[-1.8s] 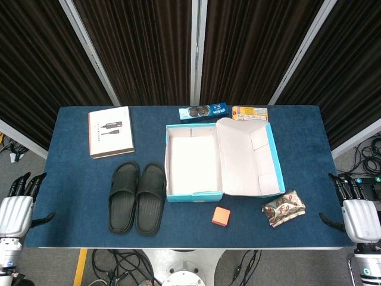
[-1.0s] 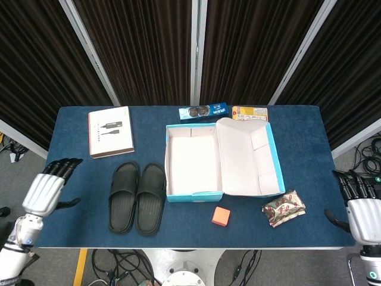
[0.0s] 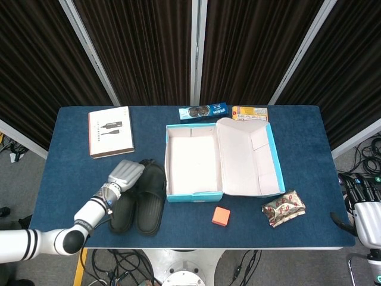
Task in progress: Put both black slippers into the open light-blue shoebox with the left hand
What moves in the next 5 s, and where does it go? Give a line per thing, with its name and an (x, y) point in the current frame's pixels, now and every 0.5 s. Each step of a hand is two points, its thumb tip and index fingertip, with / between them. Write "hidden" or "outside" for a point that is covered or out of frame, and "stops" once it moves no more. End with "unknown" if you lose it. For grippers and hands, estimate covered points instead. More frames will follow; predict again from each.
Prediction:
black slipper: (151, 199) (151, 199) (151, 199) (151, 199) (151, 199) (145, 190) (133, 176) (160, 162) (185, 151) (201, 151) (204, 153)
left robot hand: (142, 189)/(154, 160) (145, 190)/(157, 160) (146, 191)/(155, 163) (146, 194)/(152, 171) (147, 193)/(151, 176) (138, 185)/(143, 165) (124, 171)/(129, 150) (147, 158)/(151, 133) (169, 149)/(174, 121) (186, 149)/(190, 123) (189, 152)/(193, 127)
right robot hand: (331, 213)/(339, 174) (332, 213)/(340, 174) (332, 213)/(342, 175) (336, 212)/(346, 174) (337, 214)/(347, 175) (335, 214)/(345, 175) (334, 213)/(344, 174) (334, 212)/(343, 173) (335, 212)/(343, 173) (338, 211)/(346, 172) (339, 210)/(346, 170)

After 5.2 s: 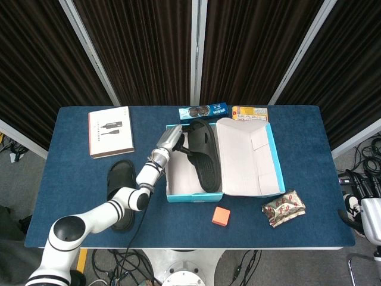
black slipper: (205, 155) (207, 162) (204, 165) stops
black slipper: (121, 195) (121, 195) (121, 195) (121, 195) (121, 195) (121, 195) (121, 195) (121, 195) (122, 197) (120, 198) (127, 186)
left robot hand: (190, 154)/(194, 129) (193, 161)/(197, 136) (192, 164)/(196, 141) (191, 165)/(199, 135) (191, 164)/(198, 128) (163, 157)/(169, 114) (120, 180)/(126, 142) (116, 187)/(128, 157) (117, 190)/(128, 166) (115, 192)/(121, 171) (120, 181)/(125, 157)
right robot hand: (339, 210)/(346, 170) (339, 210)/(346, 170) (340, 211)/(348, 171) (340, 211)/(349, 171) (339, 212)/(348, 172) (336, 212)/(344, 172) (333, 212)/(341, 173) (332, 213)/(340, 174) (335, 215)/(344, 175) stops

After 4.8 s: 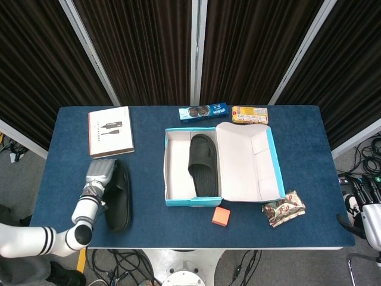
black slipper: (117, 195) (143, 172) (168, 154) (181, 155) (180, 161) (180, 166) stops
left robot hand: (110, 189)/(115, 167) (134, 168)/(140, 141) (156, 151)/(162, 121) (169, 151)/(176, 123) (171, 159)/(177, 131) (173, 165)/(179, 137) (176, 167)/(180, 127) (174, 163)/(177, 126) (177, 162)/(181, 129) (179, 165)/(187, 135) (175, 166)/(183, 135)
right robot hand: (337, 215)/(346, 176) (337, 215)/(346, 176) (338, 216)/(347, 176) (339, 216)/(348, 176) (338, 217)/(346, 177) (338, 217)/(347, 177) (339, 217)/(348, 178) (339, 217)/(348, 177) (340, 217)/(350, 177) (343, 218)/(353, 178) (343, 218)/(354, 179)

